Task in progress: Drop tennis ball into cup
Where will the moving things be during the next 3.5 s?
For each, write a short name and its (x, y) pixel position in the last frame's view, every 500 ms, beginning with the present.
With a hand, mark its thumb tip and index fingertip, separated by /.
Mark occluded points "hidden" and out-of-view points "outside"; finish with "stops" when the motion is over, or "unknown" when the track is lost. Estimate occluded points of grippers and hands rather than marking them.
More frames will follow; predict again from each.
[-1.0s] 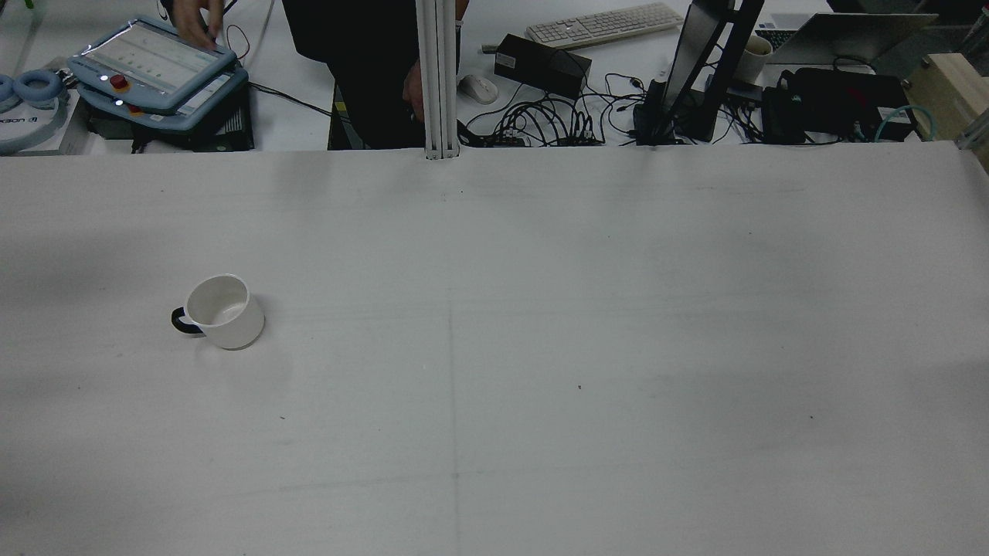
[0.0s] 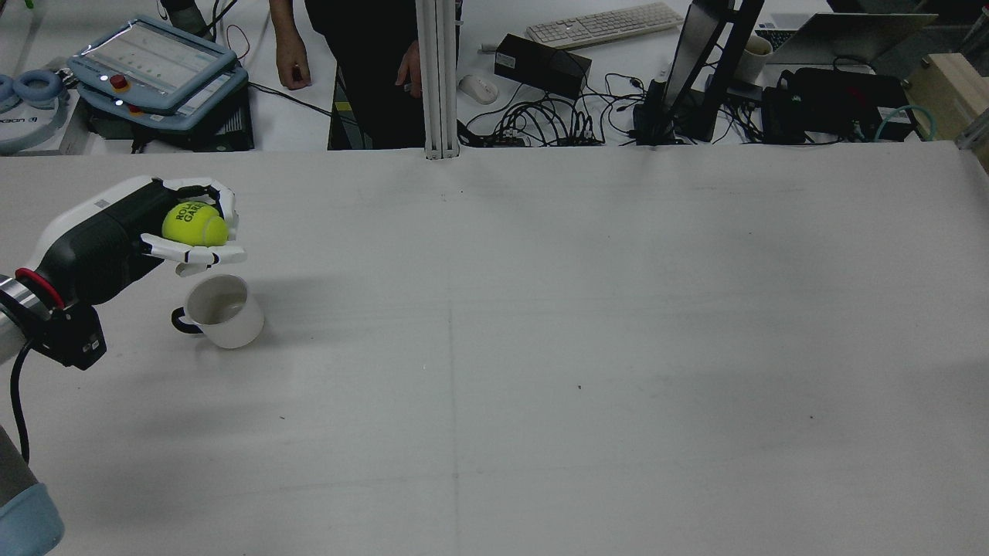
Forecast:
yellow tennis ball: (195, 227) (187, 212) (176, 189) (175, 180) (175, 192) (194, 237) (212, 282) (226, 315)
robot hand: (244, 255)/(233, 226) (238, 239)/(227, 210) (227, 211)/(216, 186) (227, 203)/(216, 177) (221, 205)/(210, 171) (215, 205)/(209, 152) (209, 204)/(209, 133) (204, 204)/(209, 119)

